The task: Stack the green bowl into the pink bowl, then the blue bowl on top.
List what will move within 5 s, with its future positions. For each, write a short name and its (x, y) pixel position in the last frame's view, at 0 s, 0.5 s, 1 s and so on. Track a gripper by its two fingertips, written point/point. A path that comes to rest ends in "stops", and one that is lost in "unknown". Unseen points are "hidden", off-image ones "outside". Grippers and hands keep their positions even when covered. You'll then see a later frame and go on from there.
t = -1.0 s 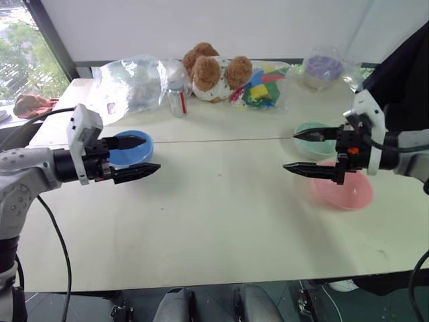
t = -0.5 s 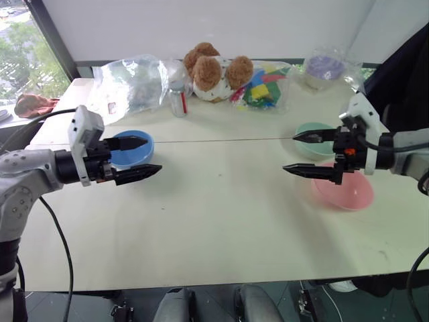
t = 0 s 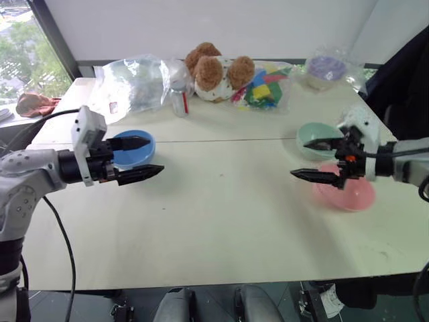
pink bowl: (343, 186) (343, 186) (315, 183) (246, 183) (231, 182) (227, 181) (227, 181) (227, 181) (231, 181) stops
green bowl: (319, 141) (319, 141) (319, 141) (319, 141) (319, 141) (315, 139) (316, 137) (253, 129) (230, 175) (233, 180) (233, 180)
left gripper: (151, 141)/(165, 167) (159, 144)/(171, 170) (158, 144)/(170, 170) (156, 142)/(169, 169) (155, 143)/(168, 171) (158, 141)/(171, 168) (158, 142)/(171, 168) (160, 141)/(173, 167) (158, 142)/(171, 168) (131, 138)/(149, 163) (121, 153)/(136, 172)
right gripper: (303, 146)/(290, 172) (332, 191)/(316, 209) (302, 195)/(299, 200) (244, 201)/(243, 207) (240, 162)/(245, 190) (295, 145)/(289, 168) (303, 147)/(300, 150) (255, 146)/(251, 155) (239, 191)/(239, 199) (223, 160)/(234, 194) (225, 131)/(224, 163)

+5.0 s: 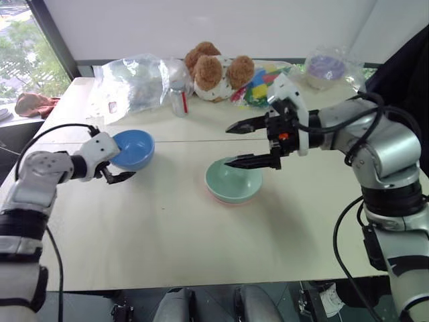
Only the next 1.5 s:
blue bowl: (130, 150) (130, 150) (213, 150) (233, 171)
left gripper: (121, 153)/(136, 172) (139, 163)/(143, 167) (207, 163)/(210, 172) (236, 173)/(223, 193)
right gripper: (225, 131)/(224, 163) (239, 115)/(231, 144) (281, 139)/(269, 165) (302, 151)/(287, 178)

